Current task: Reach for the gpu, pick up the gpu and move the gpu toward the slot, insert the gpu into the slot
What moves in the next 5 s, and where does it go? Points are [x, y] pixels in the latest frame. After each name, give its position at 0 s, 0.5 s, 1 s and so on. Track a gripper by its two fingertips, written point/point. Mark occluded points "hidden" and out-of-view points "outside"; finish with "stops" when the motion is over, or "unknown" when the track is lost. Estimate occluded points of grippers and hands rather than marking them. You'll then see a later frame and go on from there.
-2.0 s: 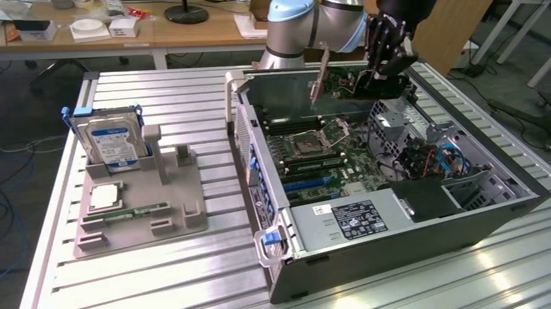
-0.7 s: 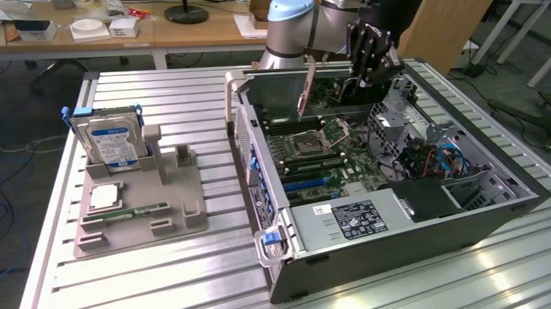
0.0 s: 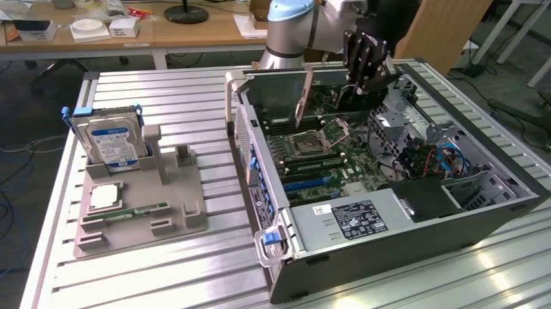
graphics card: [342, 98] [336, 102] [332, 105] [330, 108] [328, 113] [326, 119] [324, 125] [322, 130] [320, 136] [319, 142] [319, 147]
gripper: [349, 96]/[353, 102] [343, 100]/[347, 106] [338, 104]/[342, 110] [338, 107]/[342, 114] [334, 111]/[338, 118] [335, 118]/[339, 124] [332, 123]/[336, 130] [330, 129]/[334, 135] [329, 135]/[332, 141] [326, 139]/[329, 146] [326, 144]/[330, 151]

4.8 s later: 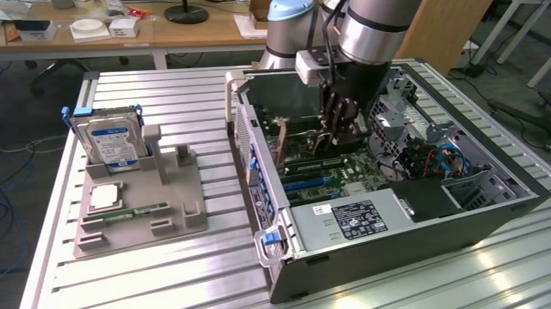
graphics card: [319, 145] [319, 149] [318, 152] [316, 154] [315, 159] [314, 162] [313, 166] [312, 168] stops
gripper: [326, 143]/[330, 150] [325, 147]/[329, 154] [325, 149]/[329, 156] [324, 151]/[327, 158] [322, 155]/[326, 162] [319, 158]/[322, 165] [318, 162]/[321, 168] [316, 165]/[320, 172] stops

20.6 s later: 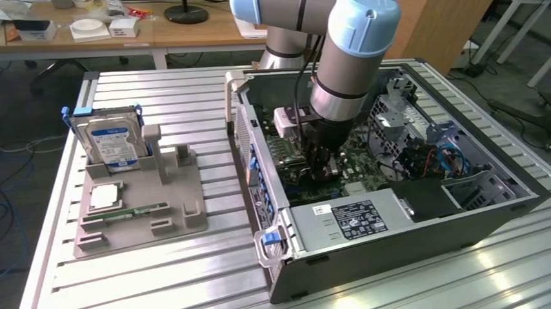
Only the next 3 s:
gripper: [307, 176]/[310, 183] [307, 172]/[312, 182] [309, 168]/[313, 178] [311, 164]/[315, 174] [312, 161]/[316, 171] [313, 164]/[315, 168] [314, 166]/[314, 166]

